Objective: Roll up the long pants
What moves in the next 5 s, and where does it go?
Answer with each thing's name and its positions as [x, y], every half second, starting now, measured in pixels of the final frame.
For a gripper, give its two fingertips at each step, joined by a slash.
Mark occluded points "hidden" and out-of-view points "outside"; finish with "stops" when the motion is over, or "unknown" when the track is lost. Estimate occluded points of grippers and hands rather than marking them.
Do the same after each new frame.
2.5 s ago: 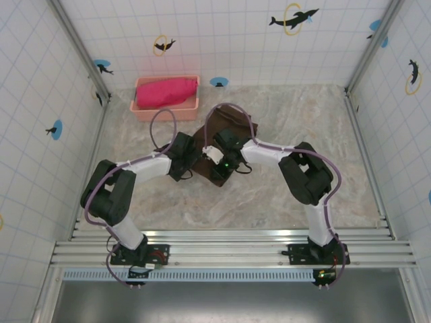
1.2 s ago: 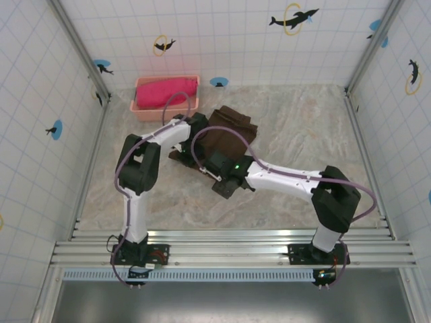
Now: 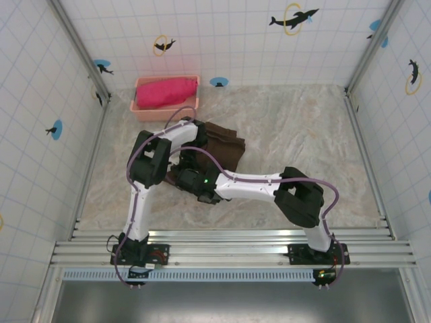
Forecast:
brown long pants: [207, 158] [207, 159] [210, 158] [215, 153] [218, 149] [218, 149] [217, 149] [217, 149] [217, 150] [216, 151] [215, 153]
robot's left gripper: [182, 190]/[184, 189] [182, 190]/[184, 189] [171, 176]/[188, 162] [157, 160]/[170, 142] [168, 161]/[175, 144] [176, 158]/[180, 141] [184, 156]/[187, 143] [187, 151]/[188, 147] [190, 154]/[192, 151] [192, 160]/[195, 158] [190, 162]/[193, 160]
robot's right gripper: [211, 190]/[217, 167] [212, 190]/[213, 188] [212, 191]/[214, 188] [217, 182]/[219, 179] [218, 180]/[220, 177] [218, 179]/[220, 176] [217, 179]/[219, 176] [217, 178]/[219, 175] [217, 184]/[229, 170] [229, 188]/[243, 173] [227, 187]/[242, 168]

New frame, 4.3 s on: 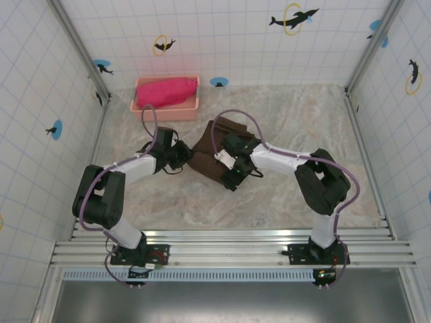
brown long pants: [217, 150] [215, 152] [214, 153] [215, 154] [213, 153] [211, 151] [210, 150] [207, 150] stops
robot's left gripper: [191, 155]/[193, 153] [191, 162]/[194, 159] [188, 165]/[191, 163] [189, 165]/[193, 163] [189, 167]/[193, 165] [174, 176]/[193, 163] [161, 150]/[179, 135] [173, 170]/[185, 153] [185, 158]/[187, 155] [183, 162]/[187, 159] [184, 163]/[187, 161]
robot's right gripper: [227, 186]/[241, 170] [227, 191]/[242, 175] [217, 188]/[231, 166] [214, 198]/[223, 176] [224, 182]/[224, 181] [225, 176]/[227, 174] [220, 176]/[222, 174] [217, 175]/[218, 173] [210, 176]/[212, 175] [222, 181]/[236, 165] [202, 192]/[213, 170]

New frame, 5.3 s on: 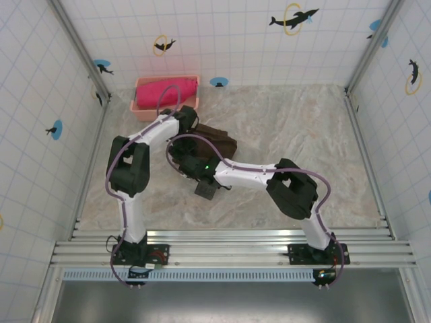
brown long pants: [204, 151] [205, 150] [205, 151] [203, 151] [200, 151] [199, 152] [203, 154] [208, 156] [210, 154] stops
robot's left gripper: [185, 163]/[188, 161] [185, 164]/[188, 161] [170, 166]/[189, 154] [166, 166]/[183, 152] [174, 168]/[188, 153] [186, 157]/[187, 156] [186, 161]/[188, 159] [194, 161]/[195, 160] [196, 162]/[198, 160] stops
robot's right gripper: [207, 190]/[217, 169] [213, 177]/[215, 172] [217, 173]/[219, 169] [213, 173]/[216, 170] [210, 175]/[213, 172] [209, 176]/[212, 173] [226, 167]/[238, 156] [217, 178]/[229, 162] [211, 183]/[221, 163] [221, 183]/[225, 170] [222, 179]/[224, 174]

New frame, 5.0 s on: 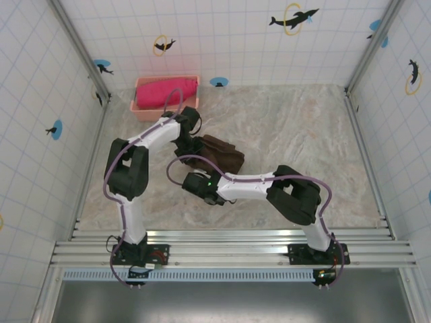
robot's left gripper: [197, 164]/[199, 163] [185, 168]/[204, 157] [177, 159]/[196, 148] [184, 169]/[200, 157] [187, 168]/[201, 154] [191, 162]/[205, 148] [203, 156]/[206, 153] [202, 155]/[207, 151] [204, 153]/[209, 151] [207, 165]/[213, 163] [207, 165]/[213, 163]
robot's right gripper: [222, 179]/[224, 174] [224, 180]/[227, 175] [218, 176]/[221, 172] [212, 177]/[215, 175] [212, 177]/[215, 174] [210, 177]/[213, 175] [210, 177]/[214, 174] [239, 179]/[256, 164] [242, 169]/[261, 153] [218, 170]/[235, 152] [211, 178]/[226, 160]

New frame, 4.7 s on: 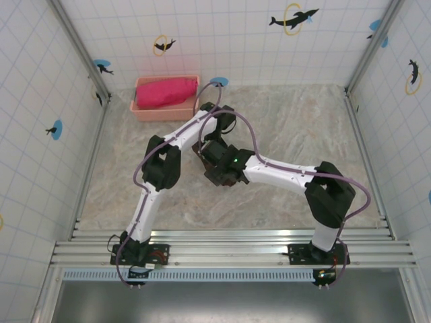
robot's left gripper: [207, 165]/[213, 163] [207, 165]/[212, 163] [204, 166]/[216, 159] [185, 157]/[202, 143] [170, 135]/[187, 121] [189, 160]/[204, 146] [205, 162]/[218, 146] [202, 169]/[215, 152] [206, 164]/[217, 147] [213, 159]/[217, 153] [217, 158]/[223, 151]
robot's right gripper: [214, 173]/[230, 155] [212, 173]/[224, 159] [218, 171]/[221, 167] [218, 170]/[222, 165] [219, 167]/[223, 163] [219, 165]/[223, 161] [220, 165]/[224, 161] [219, 166]/[223, 162] [219, 165]/[223, 162] [221, 166]/[224, 163] [257, 149]/[275, 146]

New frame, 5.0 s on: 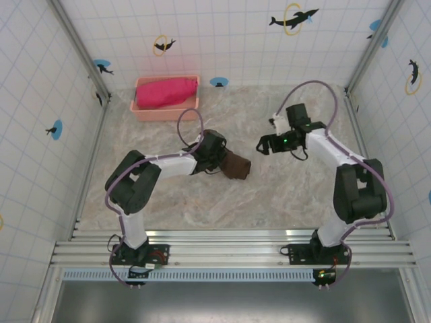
brown long pants: [224, 159] [222, 99] [157, 58] [162, 77] [168, 97] [173, 114] [172, 141] [171, 157] [172, 159] [173, 161] [184, 151]
pink plastic basket: [166, 98] [166, 98] [166, 98] [167, 100] [168, 103] [173, 111] [177, 135] [177, 148] [176, 150] [174, 153] [188, 142]
rolled magenta garment: [166, 92] [166, 92] [166, 92] [168, 93] [171, 93] [177, 102] [181, 126] [181, 140] [181, 141] [181, 143] [194, 133]
robot's left gripper: [217, 158]/[223, 151] [219, 99]/[222, 93] [156, 56]/[157, 50] [165, 90]/[166, 83] [167, 106]/[167, 98] [169, 116]/[172, 108] [168, 144]/[173, 137] [164, 159]/[170, 151] [164, 169]/[168, 160] [167, 172]/[170, 163] [171, 162]/[176, 154]
robot's right gripper: [256, 149]/[274, 146] [272, 154]/[294, 154] [276, 158]/[298, 157] [276, 166]/[298, 163] [273, 159]/[295, 156] [271, 160]/[293, 157] [268, 165]/[290, 162] [265, 168]/[286, 165] [265, 168]/[286, 164] [265, 168]/[286, 164] [252, 152]/[259, 150]

